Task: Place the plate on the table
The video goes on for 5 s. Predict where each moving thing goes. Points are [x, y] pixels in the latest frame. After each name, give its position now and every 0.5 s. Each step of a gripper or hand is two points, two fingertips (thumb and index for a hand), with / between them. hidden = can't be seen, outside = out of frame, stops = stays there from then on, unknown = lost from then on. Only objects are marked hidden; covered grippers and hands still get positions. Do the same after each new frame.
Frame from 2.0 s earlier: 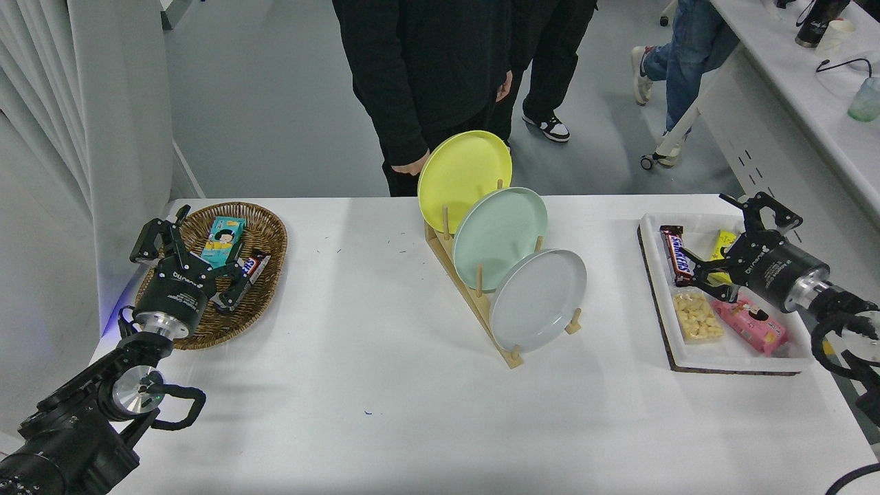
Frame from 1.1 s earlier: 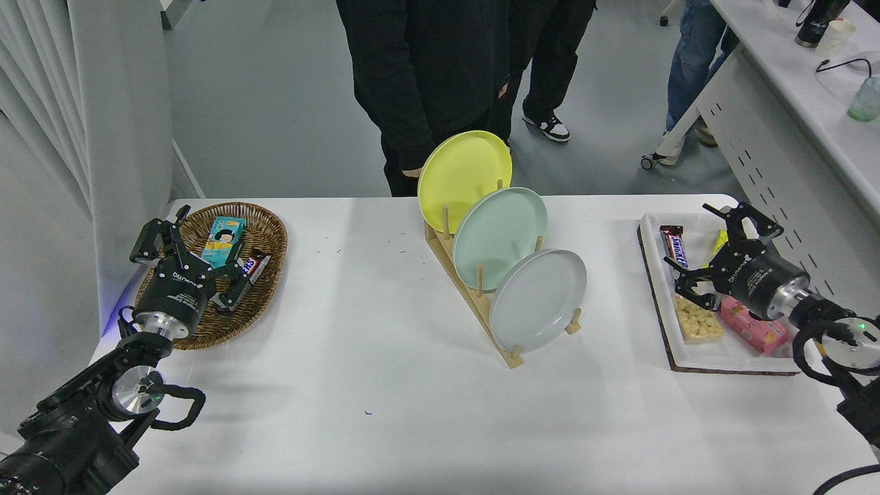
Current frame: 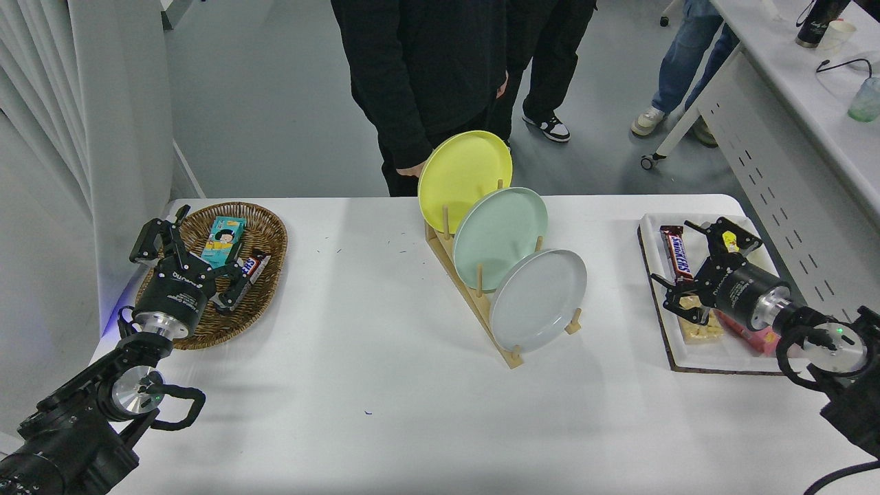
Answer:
robot's right gripper: [688, 220]/[656, 267] [667, 223]/[640, 272] [649, 210]/[629, 263] [614, 190]/[603, 247] [586, 195]/[584, 253] [567, 211]/[568, 262] [552, 221]/[554, 268] [552, 224]/[554, 266] [542, 229]/[545, 265] [536, 232]/[538, 260] [534, 234]/[535, 255]

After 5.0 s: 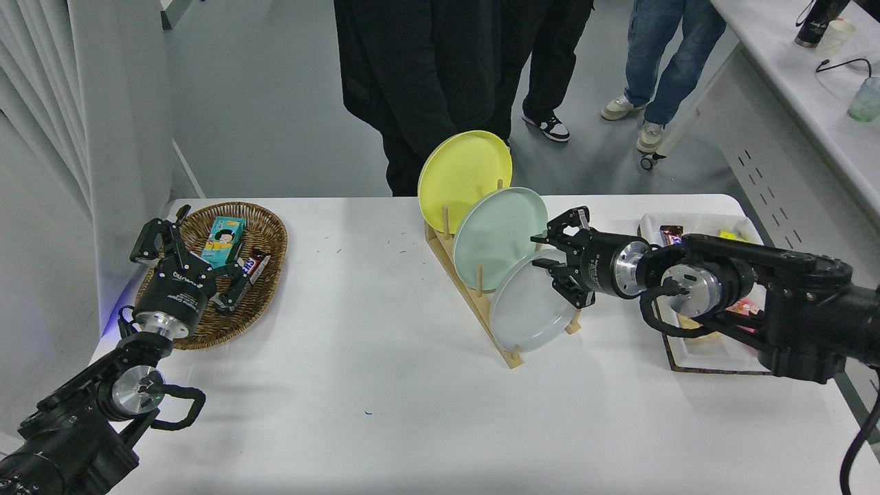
grey plate: [538, 300] [538, 300] [537, 299] [536, 298] [535, 297] [535, 295] [534, 291] [533, 284] [530, 272] [529, 252] [559, 207]
robot's right gripper: [534, 234]/[535, 255] [534, 235]/[535, 253] [534, 237]/[535, 249] [534, 239]/[535, 247] [534, 239]/[534, 247] [535, 236]/[535, 240] [537, 233]/[537, 236] [540, 225]/[540, 227] [541, 217]/[541, 217] [543, 188]/[543, 188] [590, 131]/[590, 131]

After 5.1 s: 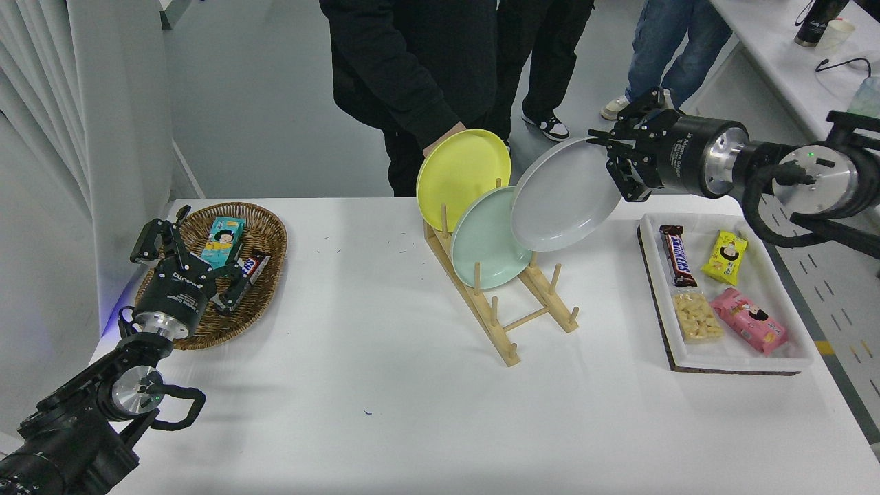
grey plate: [568, 194] [629, 185] [657, 220] [662, 286] [657, 298] [617, 343] [601, 357] [570, 385] [556, 417] [557, 430] [561, 433]
human hand on the left: [465, 132]/[448, 153] [440, 136]/[423, 155] [426, 123]/[418, 134] [454, 132]/[439, 148] [458, 134]/[442, 151] [458, 135]/[441, 151] [458, 135]/[441, 151] [579, 55]/[588, 74] [490, 120]/[480, 133] outside outside
robot's right gripper: [605, 123]/[605, 123] [670, 122]/[670, 122] [706, 162]/[706, 162] [717, 250]/[717, 250] [717, 269]/[717, 269] [681, 306]/[681, 306] [645, 340]/[645, 340] [620, 368]/[620, 368] [605, 393]/[605, 393] [609, 418]/[609, 418] [613, 415]/[613, 415]

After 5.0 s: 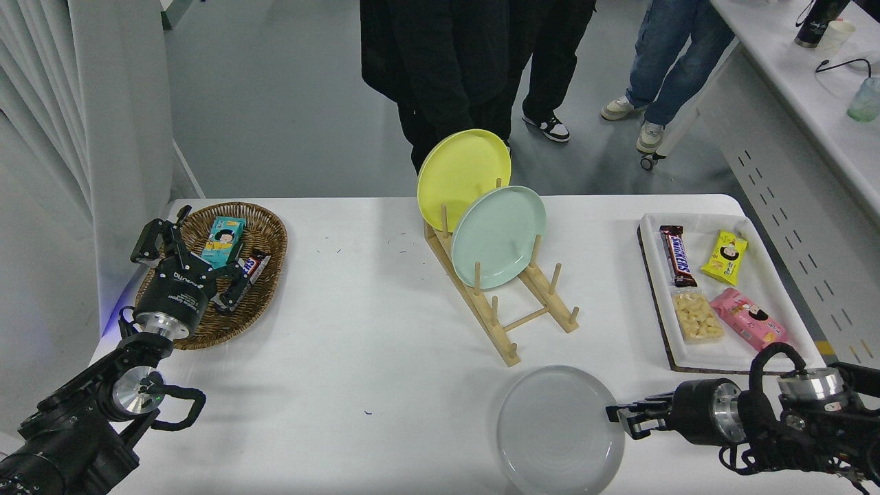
grey plate: [561, 433] [546, 417] [535, 410] [521, 426] [528, 430] [514, 428] stops
robot's right gripper: [613, 415]/[613, 415] [600, 399]/[600, 399] [587, 388]/[587, 388] [573, 403]/[573, 403] [587, 403]/[568, 413] [604, 397]/[565, 421] [617, 362]/[579, 387] [609, 290]/[575, 327] [623, 201]/[598, 255] [628, 137]/[606, 198] [662, 130]/[620, 184]

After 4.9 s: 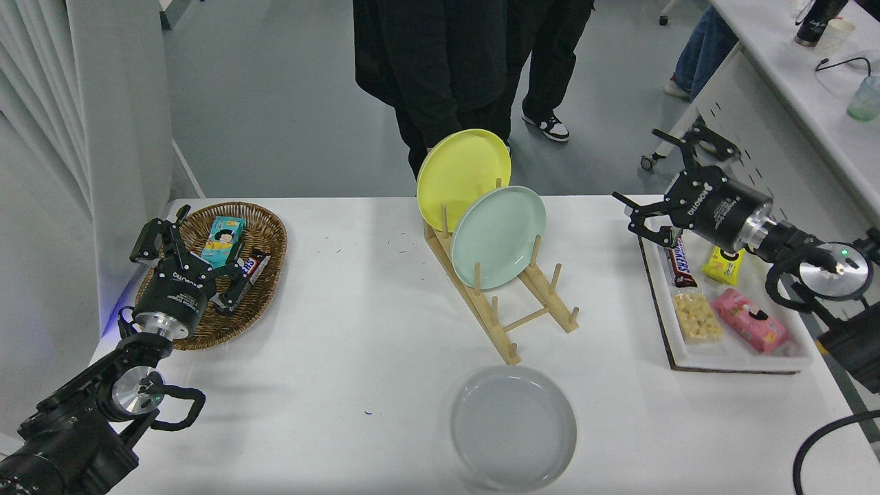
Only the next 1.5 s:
robot's right gripper: [652, 130]/[615, 187] [684, 170]/[636, 212] [668, 211]/[621, 250] [687, 207]/[643, 248]

